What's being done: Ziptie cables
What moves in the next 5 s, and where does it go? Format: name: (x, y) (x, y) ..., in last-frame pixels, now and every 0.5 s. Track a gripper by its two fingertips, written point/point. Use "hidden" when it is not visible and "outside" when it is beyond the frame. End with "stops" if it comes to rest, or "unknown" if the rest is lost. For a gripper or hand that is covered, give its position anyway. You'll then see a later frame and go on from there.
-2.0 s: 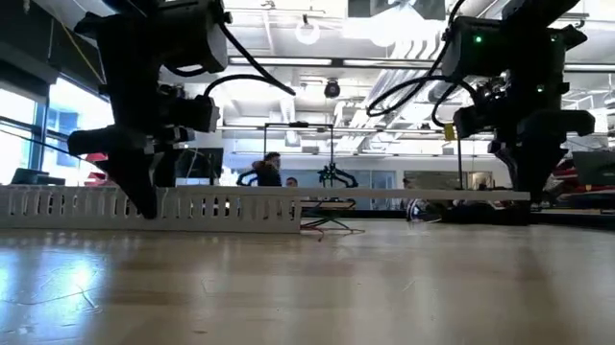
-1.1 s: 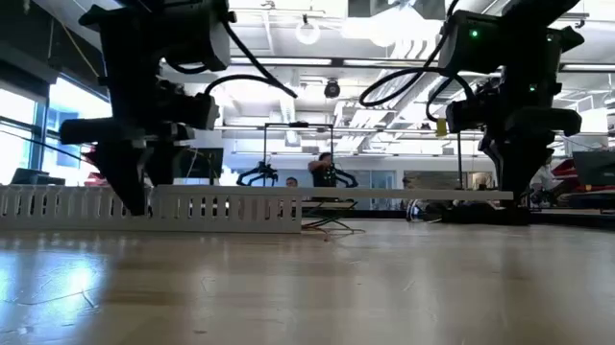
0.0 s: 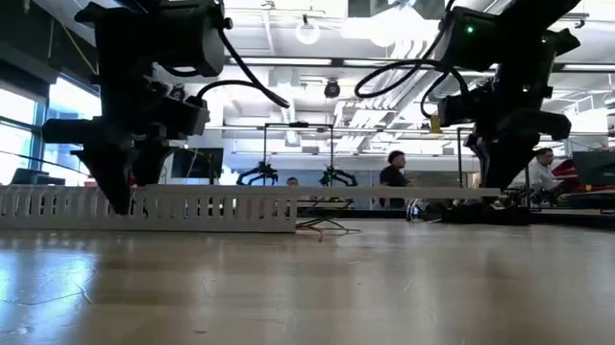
long gray duct cover: (323, 192) (321, 191) (321, 191) (319, 190) (316, 189) (308, 186) (300, 184) stops
left gripper: (122, 215)/(147, 203) (120, 214)/(145, 203) (121, 213)/(144, 204) (125, 213)/(148, 204) (131, 213)/(153, 204) (129, 213)/(151, 203) (90, 208)/(119, 198) (77, 209)/(108, 198) (81, 211)/(111, 200) (97, 216)/(124, 204) (114, 220)/(137, 208)
right gripper: (493, 200)/(485, 199) (490, 200)/(483, 199) (490, 200)/(482, 199) (487, 199)/(480, 198) (482, 198)/(476, 196) (470, 193)/(463, 191) (465, 191)/(459, 189) stops

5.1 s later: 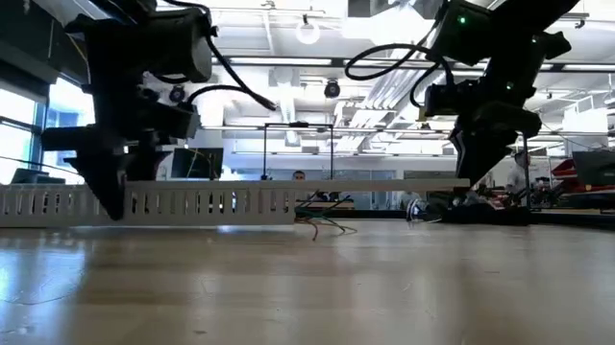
slotted gray cable duct: (146, 205) (146, 205) (147, 206) (147, 207) (150, 208) (173, 209) (180, 208) (175, 209) (172, 209) stops
long gray duct cover: (298, 185) (296, 185) (293, 187) (284, 195) (289, 192) (335, 192) (347, 189) (339, 190) (332, 192) (333, 192) (326, 192)
bundle of colored wires: (314, 218) (314, 218) (316, 219) (315, 223) (322, 223) (366, 225) (379, 224) (370, 224) (363, 225) (363, 225) (357, 225)
left gripper: (117, 220)/(139, 209) (108, 220)/(135, 209) (111, 219)/(133, 209) (87, 218)/(115, 207) (80, 223)/(109, 212) (120, 224)/(141, 213) (130, 224)/(150, 213) (142, 214)/(163, 204) (146, 207)/(168, 198) (145, 207)/(161, 199) (140, 205)/(158, 197)
right gripper: (465, 192)/(459, 190) (465, 192)/(459, 190) (458, 193)/(452, 191) (458, 206)/(451, 203) (461, 200)/(454, 198) (502, 202)/(494, 200) (514, 196)/(505, 194) (508, 193)/(500, 192) (499, 192)/(492, 191) (490, 192)/(484, 191) (487, 194)/(481, 192)

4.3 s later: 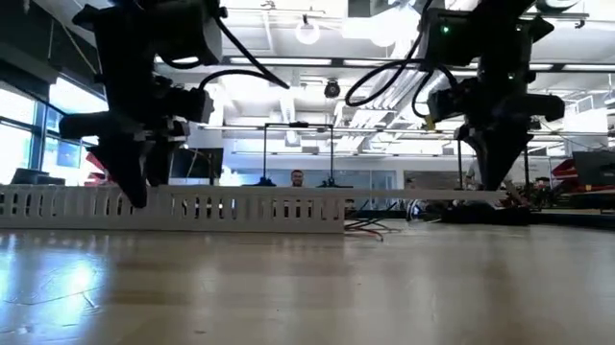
slotted gray cable duct: (171, 209) (171, 208) (166, 209) (166, 209) (166, 209) (165, 209) (162, 209) (156, 209) (152, 209) (166, 209) (185, 209)
long gray duct cover: (332, 193) (332, 192) (321, 193) (321, 193) (321, 193) (319, 193) (313, 193) (304, 193) (297, 193) (320, 193) (352, 193)
bundle of colored wires: (362, 225) (362, 224) (353, 225) (353, 225) (353, 225) (351, 225) (344, 225) (333, 224) (324, 223) (348, 225) (380, 226)
left gripper: (140, 208)/(160, 199) (146, 206)/(161, 198) (138, 205)/(160, 197) (147, 209)/(168, 201) (143, 213)/(162, 205) (143, 213)/(161, 205) (138, 213)/(156, 205) (128, 213)/(148, 204) (119, 212)/(141, 203) (143, 205)/(162, 198) (171, 196)/(188, 190)
right gripper: (493, 192)/(486, 191) (487, 193)/(481, 191) (486, 195)/(480, 193) (483, 194)/(477, 192) (472, 190)/(467, 189) (471, 190)/(465, 188) (479, 197)/(472, 196) (473, 196)/(467, 195) (470, 196)/(464, 194) (500, 199)/(494, 197) (537, 202)/(531, 200)

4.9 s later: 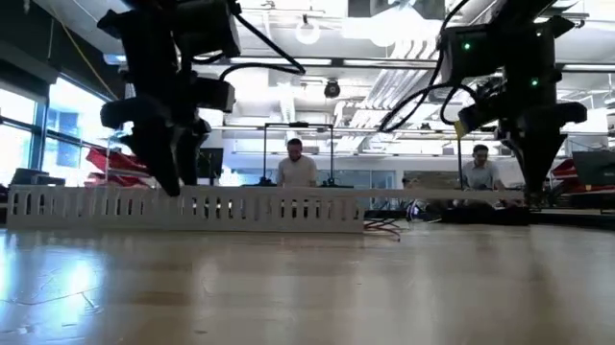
slotted gray cable duct: (185, 209) (186, 209) (184, 209) (176, 209) (172, 209) (169, 209) (167, 209) (168, 207) (179, 206) (186, 209) (183, 210)
long gray duct cover: (352, 193) (352, 193) (350, 193) (344, 193) (337, 193) (332, 193) (327, 192) (326, 192) (339, 191) (345, 191) (345, 193)
bundle of colored wires: (380, 226) (380, 226) (378, 226) (371, 226) (363, 226) (357, 225) (354, 225) (353, 225) (368, 225) (380, 226) (383, 227)
left gripper: (175, 196)/(191, 191) (163, 196)/(181, 189) (170, 204)/(188, 196) (161, 216)/(180, 206) (142, 215)/(165, 203) (132, 217)/(158, 204) (136, 220)/(160, 208) (143, 218)/(165, 206) (161, 218)/(180, 206) (167, 221)/(187, 210) (165, 212)/(189, 203)
right gripper: (538, 202)/(531, 200) (539, 203)/(532, 201) (548, 212)/(540, 210) (522, 203)/(515, 201) (516, 205)/(509, 203) (511, 206)/(505, 203) (503, 205)/(496, 202) (500, 203)/(493, 201) (515, 201)/(508, 199) (520, 197)/(512, 195) (522, 201)/(515, 199)

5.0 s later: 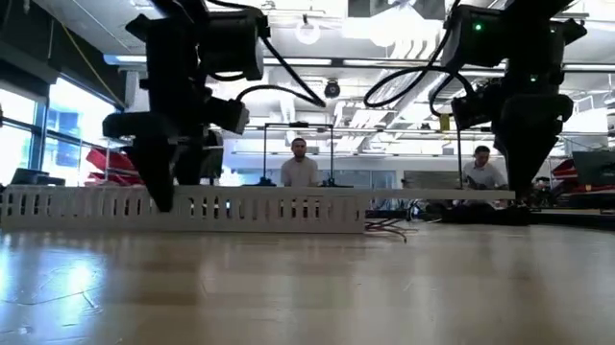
slotted gray cable duct: (183, 210) (181, 210) (179, 209) (177, 209) (182, 209) (186, 209) (191, 209) (199, 209) (207, 210) (209, 210) (222, 210)
long gray duct cover: (345, 193) (340, 193) (336, 193) (332, 193) (337, 193) (343, 193) (349, 193) (355, 193) (362, 193) (362, 193) (378, 193)
bundle of colored wires: (383, 227) (381, 227) (378, 226) (375, 226) (382, 226) (390, 227) (398, 227) (408, 228) (418, 229) (419, 228) (431, 230)
left gripper: (165, 212)/(189, 203) (156, 216)/(180, 206) (147, 221)/(170, 210) (137, 225)/(160, 213) (145, 225)/(166, 213) (152, 225)/(172, 213) (160, 224)/(178, 213) (167, 225)/(184, 213) (175, 225)/(191, 213) (177, 225)/(192, 213) (185, 225)/(199, 213)
right gripper: (522, 201)/(515, 199) (519, 202)/(512, 200) (516, 203)/(509, 201) (513, 203)/(506, 201) (522, 203)/(515, 201) (531, 203)/(524, 201) (540, 202)/(532, 200) (538, 202)/(530, 200) (536, 202)/(528, 200) (526, 200)/(519, 198) (527, 181)/(521, 180)

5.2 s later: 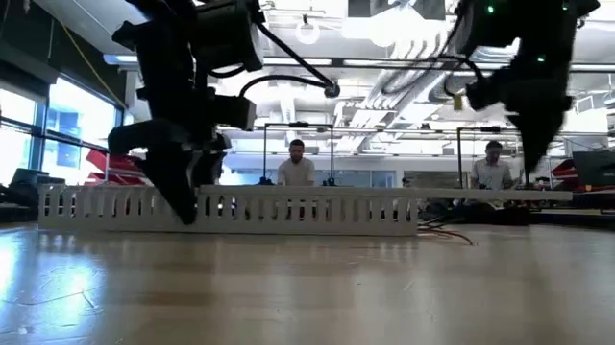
slotted gray cable duct: (228, 210) (223, 210) (218, 210) (207, 196) (184, 196) (187, 196) (189, 206) (192, 210) (200, 210) (211, 210) (221, 210)
long gray duct cover: (385, 193) (378, 193) (371, 193) (360, 190) (337, 190) (337, 190) (340, 191) (343, 192) (346, 192) (351, 192) (355, 193)
bundle of colored wires: (438, 230) (432, 229) (425, 228) (412, 229) (388, 228) (392, 228) (397, 228) (395, 228) (401, 228) (411, 228) (420, 228)
left gripper: (189, 225)/(203, 213) (185, 225)/(200, 213) (181, 225)/(196, 213) (169, 207)/(186, 196) (147, 207)/(168, 196) (155, 207)/(174, 196) (154, 191)/(177, 183) (134, 209)/(162, 197) (139, 216)/(166, 203) (152, 218)/(175, 206) (166, 219)/(184, 208)
right gripper: (531, 173)/(526, 172) (536, 184)/(530, 182) (541, 194)/(534, 192) (543, 201)/(535, 199) (543, 202)/(535, 200) (540, 203)/(533, 201) (539, 203)/(532, 201) (547, 205)/(538, 203) (545, 204)/(536, 202) (540, 203)/(532, 201) (535, 201)/(527, 200)

